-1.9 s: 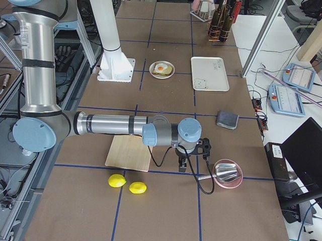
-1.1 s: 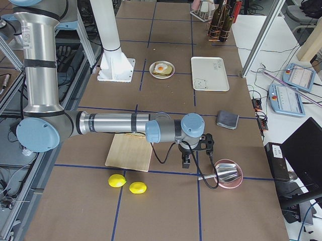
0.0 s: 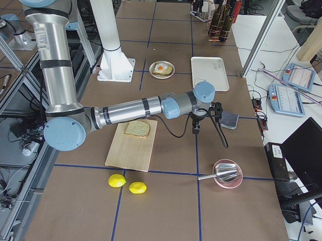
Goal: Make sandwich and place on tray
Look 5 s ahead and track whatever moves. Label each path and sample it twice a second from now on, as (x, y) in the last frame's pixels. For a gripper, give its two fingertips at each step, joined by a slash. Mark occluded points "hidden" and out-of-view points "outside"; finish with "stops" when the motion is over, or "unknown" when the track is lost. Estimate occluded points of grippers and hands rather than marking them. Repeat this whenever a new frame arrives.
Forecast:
bread slice: (137, 129) (137, 129) (137, 129) (137, 129) (137, 129) (137, 129) (137, 129) (137, 130) (141, 125) (146, 117) (153, 101)
robot's left gripper: (199, 12)/(195, 16) (195, 19)/(192, 21) stops
robot's right gripper: (194, 115)/(194, 131) (172, 113)/(170, 128) (151, 121)/(148, 134) (139, 127)/(137, 140) (136, 128)/(134, 140) (134, 129)/(133, 139) (134, 131)/(132, 140) (134, 134)/(133, 137) (135, 132)/(134, 134) (141, 122)/(141, 122) (156, 95)/(156, 96)

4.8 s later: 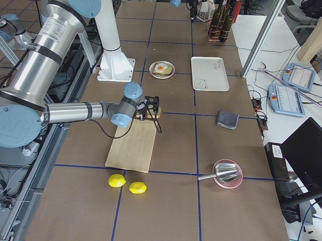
bread slice: (149, 112) (158, 88) (165, 66) stops
robot's left gripper: (194, 20)/(192, 22) (194, 21)/(192, 22) (194, 21)/(192, 22) (194, 21)/(192, 22) (194, 21)/(192, 23) (192, 26)/(190, 28) (178, 43)/(178, 45) (168, 55)/(168, 57) (163, 60)/(162, 62) stops
robot's right gripper: (148, 110)/(148, 111) (164, 80)/(164, 81) (163, 67)/(163, 67) (159, 67)/(159, 67) (160, 67)/(159, 70) (170, 65)/(169, 76) (179, 74)/(179, 85) (182, 85)/(183, 96) (185, 90)/(186, 101) stops

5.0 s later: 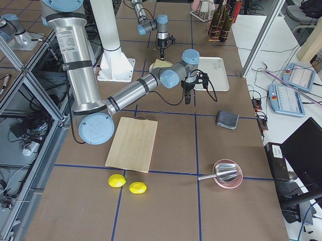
bread slice: (163, 66) (177, 64) (191, 62) (203, 62) (209, 65) (212, 66) stops
white plate with toast and egg: (162, 70) (175, 68) (189, 66) (201, 66) (207, 70) (210, 71) stops
robot's left gripper: (162, 62)/(162, 62) (168, 58)/(168, 58) (184, 57)/(185, 57) (195, 59)/(195, 59) (198, 63)/(198, 63) (200, 64)/(200, 64) (200, 62)/(203, 63) (196, 50)/(201, 52) (195, 31)/(196, 35) (194, 21)/(192, 27) (195, 22)/(193, 28)
robot's right gripper: (186, 92)/(186, 104) (185, 104)/(187, 116) (180, 124)/(184, 138) (175, 135)/(177, 151) (176, 136)/(177, 151) stops

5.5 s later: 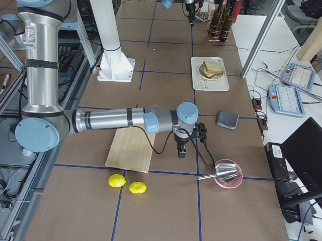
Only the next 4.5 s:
robot's left gripper: (194, 20)/(192, 26) (191, 6)/(188, 11) outside/(183, 1) outside outside stops
robot's right gripper: (178, 139)/(180, 155) (179, 145)/(181, 160) (180, 144)/(181, 161) (179, 145)/(178, 163) (178, 147)/(178, 164) (179, 149)/(178, 166) stops

